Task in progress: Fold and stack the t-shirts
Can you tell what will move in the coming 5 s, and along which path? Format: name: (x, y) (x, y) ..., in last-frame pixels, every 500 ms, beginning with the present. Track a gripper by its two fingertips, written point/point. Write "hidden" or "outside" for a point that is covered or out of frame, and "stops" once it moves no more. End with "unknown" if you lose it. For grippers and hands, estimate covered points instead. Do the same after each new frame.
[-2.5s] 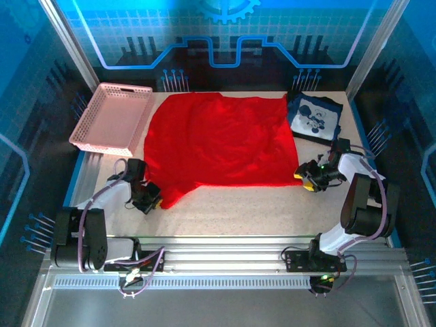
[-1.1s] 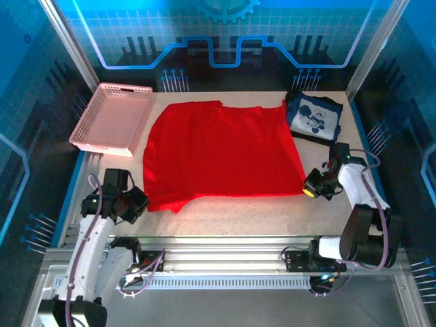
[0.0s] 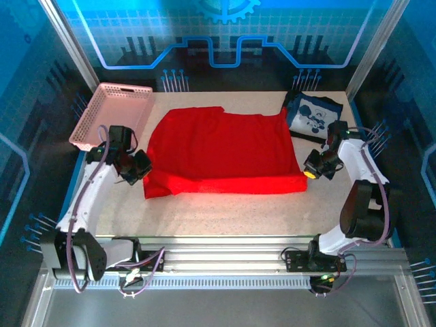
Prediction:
red t-shirt: (223, 153) (223, 151) (222, 149) (222, 148) (222, 148) (222, 148) (222, 151) (221, 155) (220, 160) stops
robot's left gripper: (148, 170)/(149, 170) (145, 158)/(146, 158) (148, 146)/(148, 146) (151, 147)/(155, 145) (142, 161)/(157, 148) (148, 186)/(159, 176) (148, 185)/(150, 184) (142, 192)/(142, 192) (134, 206)/(144, 199) (147, 179)/(159, 168) (167, 184)/(173, 174)
robot's right gripper: (307, 174)/(307, 174) (303, 168)/(303, 168) (301, 168)/(301, 168) (296, 159)/(298, 160) (291, 156)/(303, 164) (285, 178)/(297, 185) (291, 178)/(294, 179) (296, 184)/(296, 184) (291, 190)/(298, 193) (276, 174)/(295, 181) (265, 172)/(285, 177)

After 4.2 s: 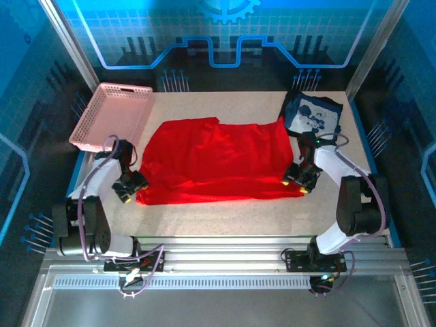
robot's left gripper: (130, 198)/(143, 189) (163, 182)/(171, 172) (166, 187)/(173, 178) (167, 193)/(172, 184) (174, 181)/(174, 181) (183, 169)/(183, 169) (191, 162)/(191, 161) (187, 153)/(201, 147) (159, 168)/(169, 159) (161, 192)/(164, 189) (160, 207)/(164, 203)
robot's right gripper: (287, 184)/(300, 190) (268, 173)/(288, 179) (265, 171)/(285, 175) (265, 170)/(285, 174) (265, 170)/(285, 174) (265, 170)/(285, 174) (264, 170)/(283, 175) (261, 172)/(280, 176) (259, 169)/(278, 174) (274, 185)/(283, 187) (282, 198)/(292, 201)

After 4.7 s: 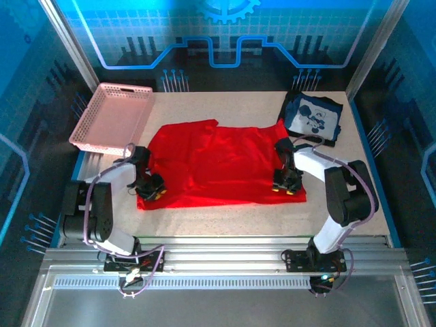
red t-shirt: (220, 166) (220, 169) (219, 173) (219, 176) (219, 176) (219, 176) (219, 176) (219, 176) (219, 177) (220, 179) (221, 181)
robot's left gripper: (161, 196)/(163, 193) (157, 210)/(164, 203) (177, 105)/(191, 98) (197, 120)/(208, 119) (199, 128)/(210, 128) (201, 130)/(208, 131) (208, 135)/(208, 135) (193, 129)/(194, 129) (186, 121)/(186, 121) (215, 142)/(215, 142) (204, 155)/(219, 150)
robot's right gripper: (278, 190)/(287, 192) (283, 200)/(296, 204) (266, 145)/(284, 149) (260, 144)/(276, 147) (260, 145)/(276, 148) (263, 144)/(279, 148) (262, 144)/(277, 149) (265, 151)/(279, 157) stops

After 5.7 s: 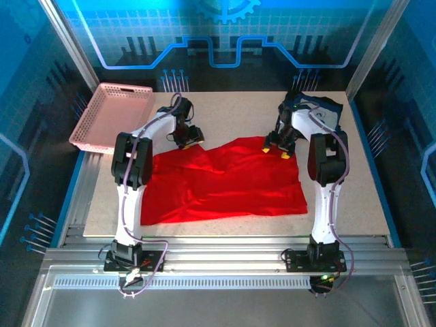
robot's left gripper: (189, 147)/(200, 142) (197, 150)/(197, 150) (195, 161)/(195, 161) (182, 185)/(187, 183) (179, 175)/(195, 169) (192, 171)/(205, 170) (197, 179)/(210, 181) (198, 179)/(204, 181) (198, 164)/(198, 164) (197, 169)/(207, 173) (196, 176)/(204, 179)

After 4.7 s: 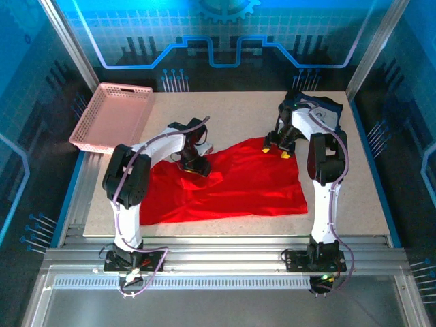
red t-shirt: (223, 184) (223, 184) (222, 183) (221, 181) (220, 178) (219, 174) (218, 172) (218, 174) (217, 177) (216, 183) (216, 183)
robot's left gripper: (196, 173)/(205, 176) (199, 179)/(201, 180) (198, 167)/(198, 167) (194, 141)/(194, 142) (188, 126)/(188, 126) (185, 111)/(185, 112) (172, 89)/(191, 98) (165, 147)/(181, 144) (152, 196)/(166, 189) (148, 203)/(166, 191) (169, 124)/(189, 115)
robot's right gripper: (266, 152)/(281, 157) (266, 152)/(281, 157) (266, 152)/(281, 157) (266, 152)/(281, 157) (266, 153)/(281, 157) (266, 154)/(281, 157) (263, 153)/(279, 156) (263, 159)/(279, 162) (269, 170)/(286, 171) (268, 167)/(285, 168) (285, 136)/(301, 140)

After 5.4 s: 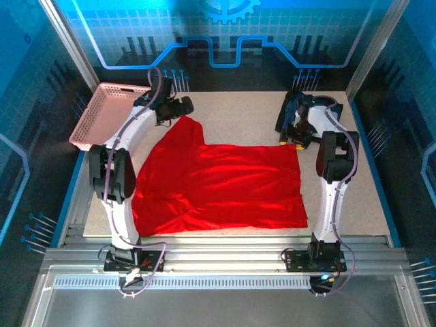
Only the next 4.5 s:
red t-shirt: (216, 183) (216, 183) (216, 183) (216, 183) (216, 181) (217, 180) (217, 179) (218, 177) (221, 173) (222, 171)
robot's left gripper: (167, 115)/(187, 108) (165, 103)/(183, 98) (174, 115)/(187, 112) (176, 115)/(188, 111) (177, 120)/(187, 116) (177, 122)/(183, 119) (177, 125)/(184, 122) (177, 127)/(179, 126) (168, 130)/(168, 130) (164, 113)/(164, 113)
robot's right gripper: (283, 144)/(295, 148) (292, 147)/(293, 147) (294, 144)/(294, 144) (294, 141)/(294, 141) (293, 136)/(293, 137) (291, 132)/(292, 132) (289, 130)/(289, 130) (289, 127)/(290, 127) (289, 118)/(290, 118) (290, 117)/(291, 118)

